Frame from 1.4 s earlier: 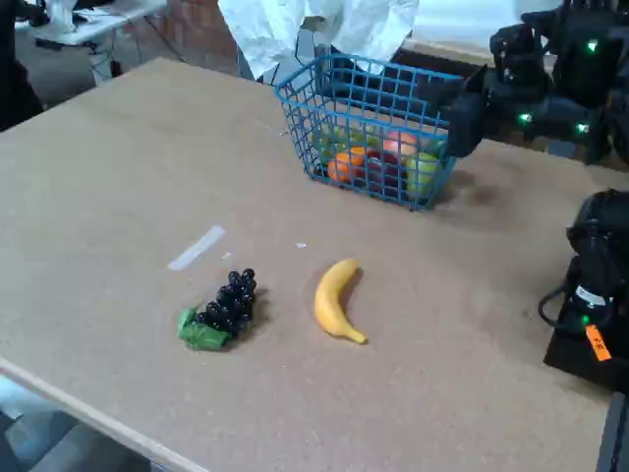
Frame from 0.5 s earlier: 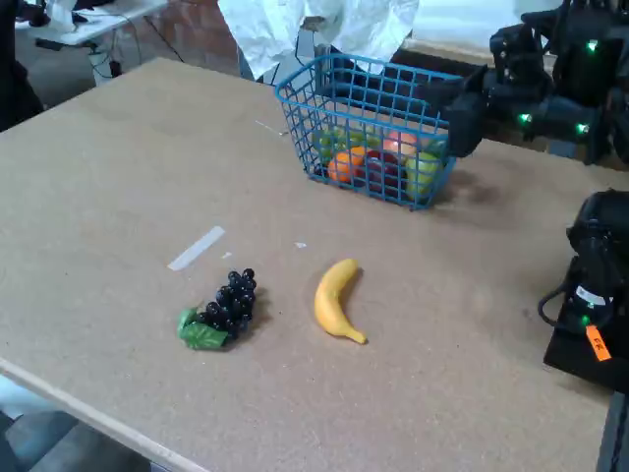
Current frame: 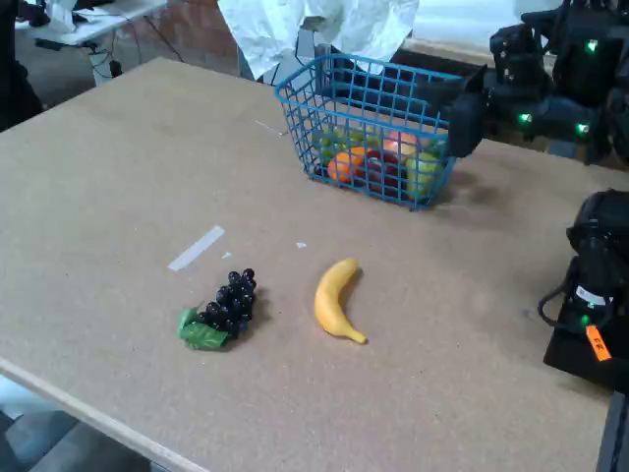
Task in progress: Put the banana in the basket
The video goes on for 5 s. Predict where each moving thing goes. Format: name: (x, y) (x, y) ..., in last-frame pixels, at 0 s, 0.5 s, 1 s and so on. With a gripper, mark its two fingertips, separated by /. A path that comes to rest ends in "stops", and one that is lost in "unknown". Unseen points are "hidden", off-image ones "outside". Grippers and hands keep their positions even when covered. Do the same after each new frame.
gripper: (417, 89)/(417, 89) (417, 89)/(417, 89) (417, 89)/(417, 89) (417, 89)/(417, 89) (419, 68)/(419, 68) (414, 43)/(414, 43) (373, 13)/(373, 13) (314, 38)/(314, 38) (285, 77)/(285, 77) (306, 123)/(306, 123) (314, 145)/(334, 143)

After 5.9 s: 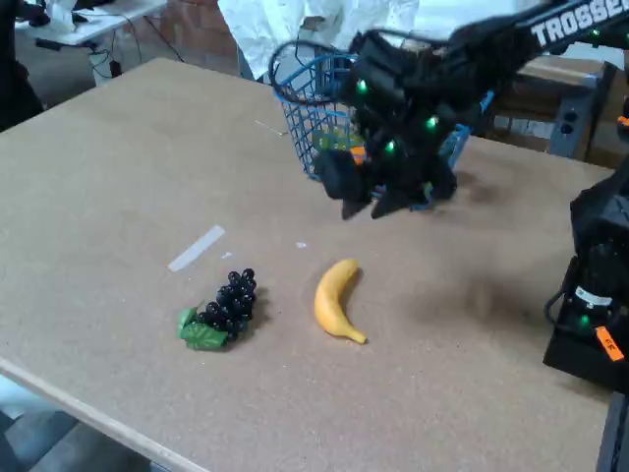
yellow banana: (333, 302) (333, 302) (333, 302) (333, 302) (332, 303) (329, 303) (325, 305) (309, 269) (293, 152) (337, 84) (395, 32)
gripper: (342, 217)/(374, 215) (339, 250)/(370, 249) (322, 280)/(353, 278) (316, 280)/(357, 281) (305, 295)/(350, 296) (277, 296)/(321, 296) (297, 300)/(319, 301) (283, 268)/(305, 270) (263, 146)/(283, 150) (297, 29)/(316, 18) (363, 7)/outside

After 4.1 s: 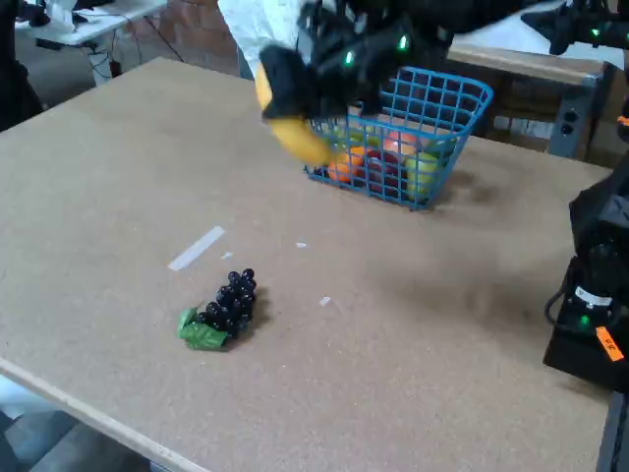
yellow banana: (290, 125) (348, 73) (407, 22) (428, 15) (414, 61) (396, 96) (387, 124) (392, 121) stops
gripper: (265, 115)/(285, 117) (312, 20)/(332, 7) outside outside (389, 76)/(407, 66) (373, 99)/(391, 92) (357, 81)/(391, 70) (355, 74)/(394, 62) (368, 38)/(393, 31) (386, 1)/(386, 1) outside

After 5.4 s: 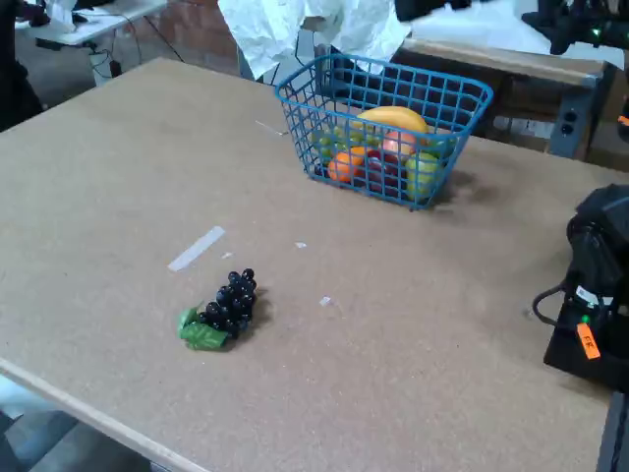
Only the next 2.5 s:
gripper: outside (426, 18)/(426, 18) stops

